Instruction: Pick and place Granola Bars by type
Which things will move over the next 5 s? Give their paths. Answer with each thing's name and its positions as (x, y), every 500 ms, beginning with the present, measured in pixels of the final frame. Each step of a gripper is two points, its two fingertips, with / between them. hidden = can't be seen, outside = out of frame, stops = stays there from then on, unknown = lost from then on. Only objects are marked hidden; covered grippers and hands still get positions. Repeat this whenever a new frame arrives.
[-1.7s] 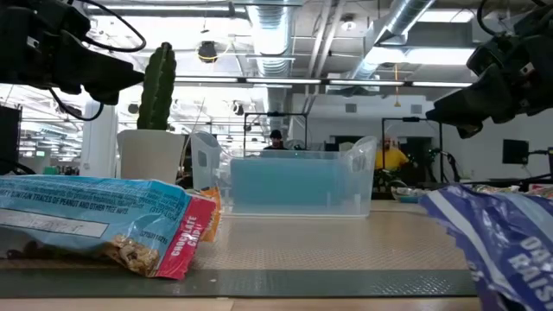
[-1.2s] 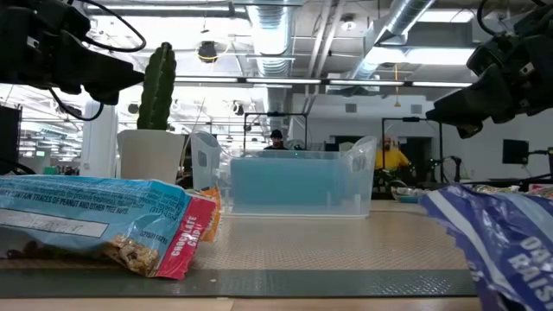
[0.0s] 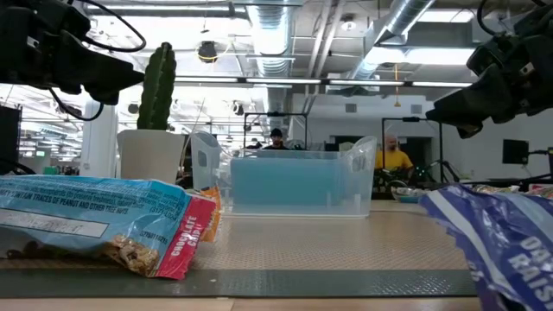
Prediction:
purple and green granola bar: hidden hidden hidden hidden hidden hidden hidden hidden (156, 190) (171, 147) (198, 76)
robot's left gripper: (142, 76)/(132, 70) (142, 77)/(132, 69) (148, 107)/(142, 106) (173, 131)/(166, 138) (166, 161)/(154, 171) (150, 175)/(132, 185) (167, 184)/(149, 194) (160, 192)/(144, 200) (155, 195)/(154, 195) (175, 139)/(175, 139) (199, 57)/(199, 57)

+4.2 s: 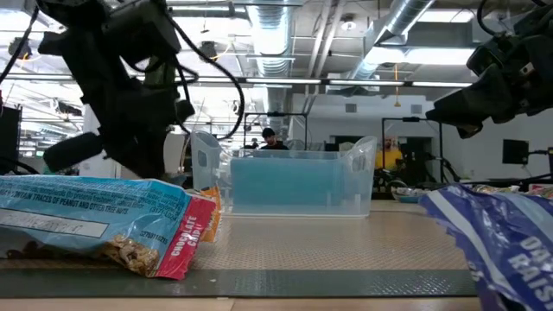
purple and green granola bar: (156, 190) (182, 119) (208, 48) (253, 62) (284, 127) (288, 160) (286, 182) (285, 195) stops
robot's left gripper: (162, 183)/(162, 183) (179, 102)/(179, 102) (213, 35)/(213, 35) (256, 45)/(256, 43) (293, 121)/(293, 121) (275, 148)/(275, 149) (279, 139)/(278, 141) (245, 106)/(238, 106) (127, 139)/(109, 137) (109, 137)/(105, 135) (93, 136)/(96, 137)

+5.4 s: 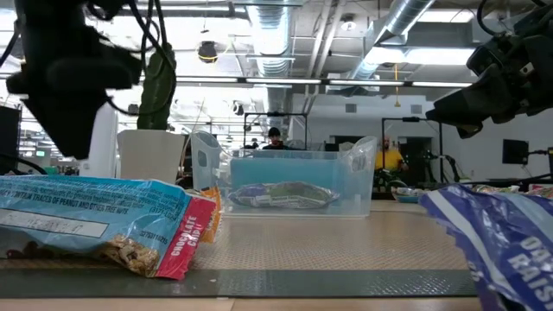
orange and blue granola bar: hidden hidden hidden hidden hidden (119, 155) (162, 109) (200, 93) (234, 88) (269, 117) (281, 148)
robot's left gripper: (71, 155)/(80, 158) (73, 189)/(87, 190) (74, 209)/(86, 209) (78, 211)/(85, 212) (86, 207)/(91, 207) (133, 172)/(139, 170) (182, 105)/(187, 102) (206, 79)/(211, 76) (237, 83)/(242, 81) (278, 105)/(281, 106) (281, 156)/(281, 159)

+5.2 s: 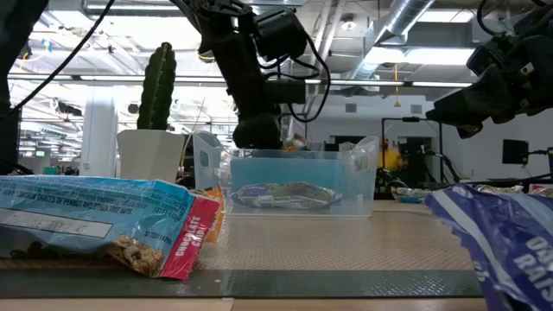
robot's left gripper: (279, 158)/(278, 162) (276, 157)/(276, 164) (260, 125)/(263, 127) (185, 86)/(190, 87) (126, 61)/(133, 61) (62, 66)/(74, 66) (17, 132)/(36, 134) (31, 176)/(51, 177) (47, 184)/(75, 183) (37, 189)/(71, 188) (41, 200)/(64, 200)

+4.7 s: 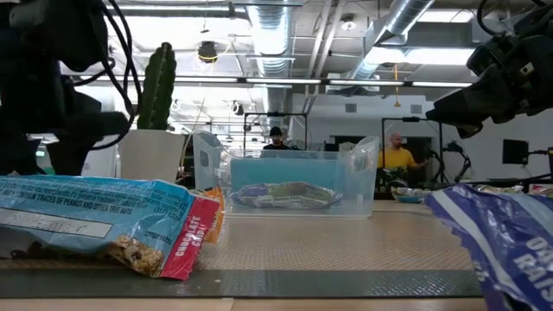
red and green granola bar: hidden hidden hidden hidden (165, 124) (211, 99) (229, 83) (227, 88) (255, 103) (260, 137) (264, 157)
robot's left gripper: (34, 192)/(66, 193) (45, 200)/(63, 201) (67, 197)/(73, 197) (125, 167)/(129, 166) (174, 124)/(177, 122) (219, 98)/(221, 95) (234, 82)/(237, 81) (233, 88)/(235, 87) (264, 102)/(266, 102) (266, 137)/(268, 137) (268, 156)/(270, 156)

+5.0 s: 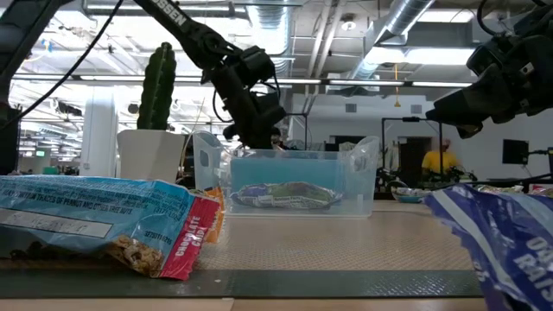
robot's left gripper: (268, 156)/(270, 156) (264, 157)/(269, 157) (258, 142)/(263, 141) (227, 109)/(229, 105) (180, 106)/(176, 98) (116, 76)/(101, 62) outside outside outside (28, 129)/outside (19, 161)/outside

